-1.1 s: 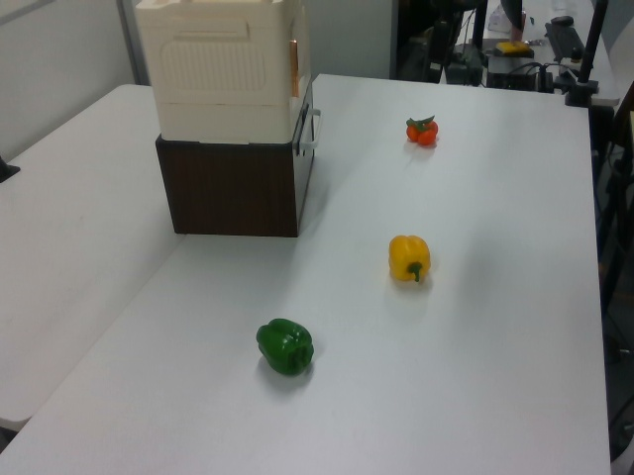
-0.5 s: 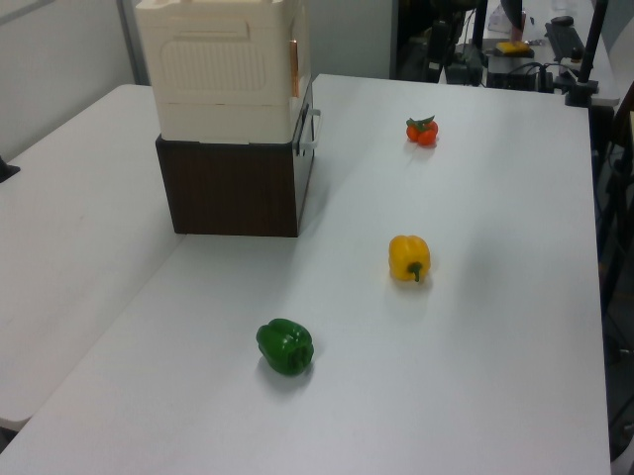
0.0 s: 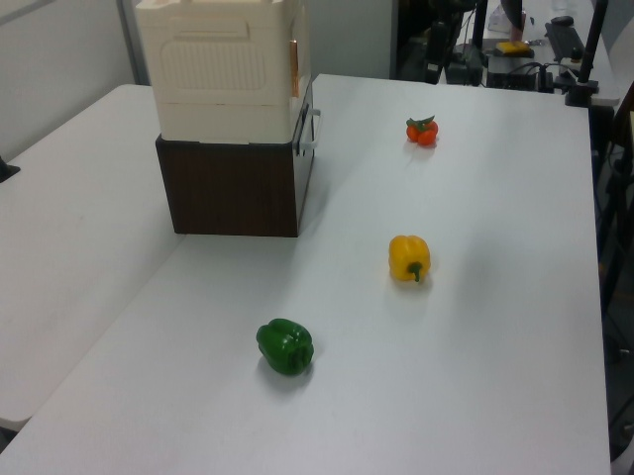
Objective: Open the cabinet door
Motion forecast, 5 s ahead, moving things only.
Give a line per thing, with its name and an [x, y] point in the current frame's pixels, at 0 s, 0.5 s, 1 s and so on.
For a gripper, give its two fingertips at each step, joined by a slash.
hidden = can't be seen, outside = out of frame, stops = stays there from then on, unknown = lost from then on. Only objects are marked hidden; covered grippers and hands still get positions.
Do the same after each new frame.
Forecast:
cream cabinet door: [300, 47] [300, 47] [300, 47] [300, 47] [300, 47] [300, 47] [300, 47] [300, 47] [302, 47] [307, 47] [318, 46]
gripper: [442, 67]/[430, 83] [403, 47]/[389, 60] [364, 42]/[352, 51] [332, 53]/[324, 59] [311, 56]/[304, 62] [299, 55]/[292, 61] [296, 55]/[292, 60] [295, 56]/[293, 58] [299, 56]/[297, 59] [315, 56]/[312, 59] [353, 60]/[345, 70]

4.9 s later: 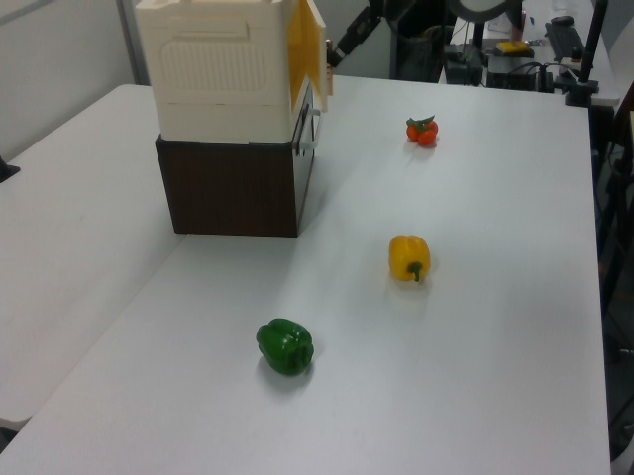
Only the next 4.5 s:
cream cabinet door: [315, 47] [327, 46] [333, 44] [336, 43] [338, 39] [347, 35] [355, 30] [360, 27] stops
gripper: [340, 59]/[335, 65] [390, 47]/[375, 62] [394, 41]/[377, 53] [375, 46]/[355, 55] [380, 48]/[358, 58] [410, 51]/[388, 61] [427, 41]/[403, 50] [452, 28]/[427, 37] [480, 24]/[457, 34] [473, 44]/[455, 56]

